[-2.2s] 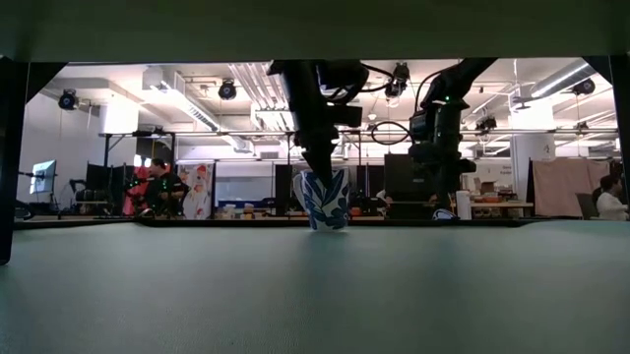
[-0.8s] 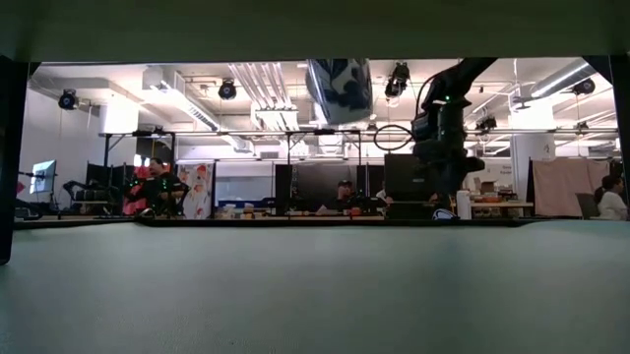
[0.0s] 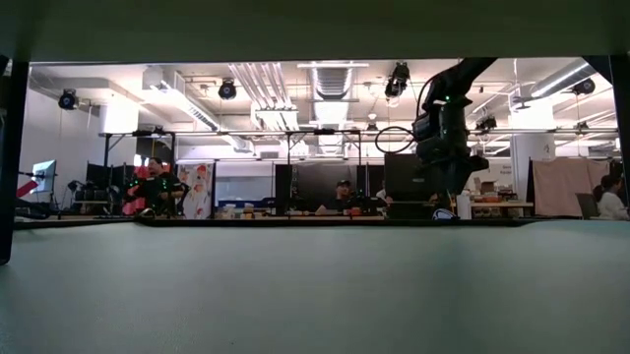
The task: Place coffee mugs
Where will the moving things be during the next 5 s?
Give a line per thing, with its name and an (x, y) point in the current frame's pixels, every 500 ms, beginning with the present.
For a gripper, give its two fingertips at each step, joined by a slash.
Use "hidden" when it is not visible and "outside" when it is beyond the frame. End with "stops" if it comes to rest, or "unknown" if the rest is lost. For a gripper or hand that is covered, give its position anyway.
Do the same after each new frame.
right gripper: (458, 197)/(453, 196) (458, 197)/(453, 196) (461, 165)/(457, 163) (465, 123)/(459, 119) (474, 127)/(469, 122) (479, 128)/(472, 122) (477, 126)/(471, 120) stops

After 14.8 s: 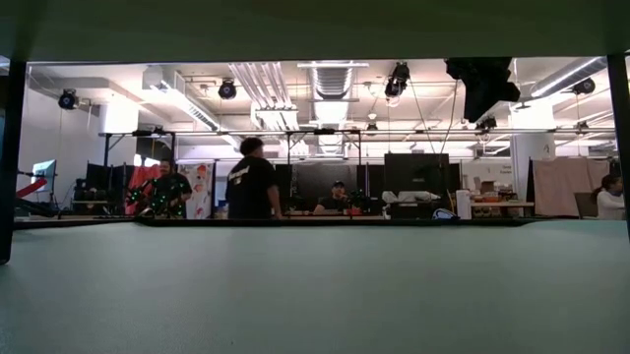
right gripper: (471, 123)/(466, 118) (471, 123)/(466, 118) (471, 123)/(466, 118) (471, 123)/(466, 118) (471, 123)/(466, 118) (457, 110)/(452, 104) (439, 95)/(435, 87) (435, 103)/(432, 94) (456, 116)/(452, 107) (473, 119)/(468, 111) (480, 121)/(476, 113)

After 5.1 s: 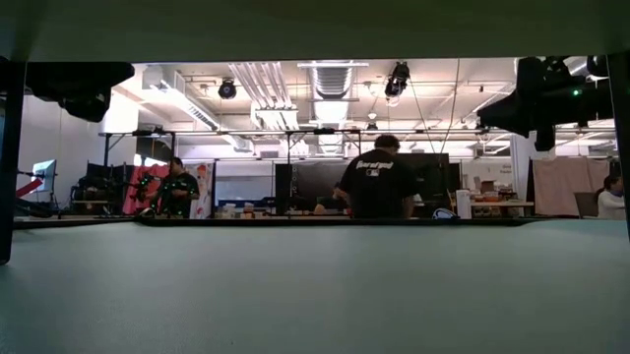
left gripper: (134, 72)/(130, 67) (138, 75)/(133, 66) (149, 107)/(136, 78) (143, 121)/(135, 92) (129, 124)/(127, 101) stops
right gripper: (481, 122)/(477, 113) (482, 120)/(478, 112) (484, 113)/(480, 105) (497, 96)/(493, 89) (507, 89)/(502, 82) stops

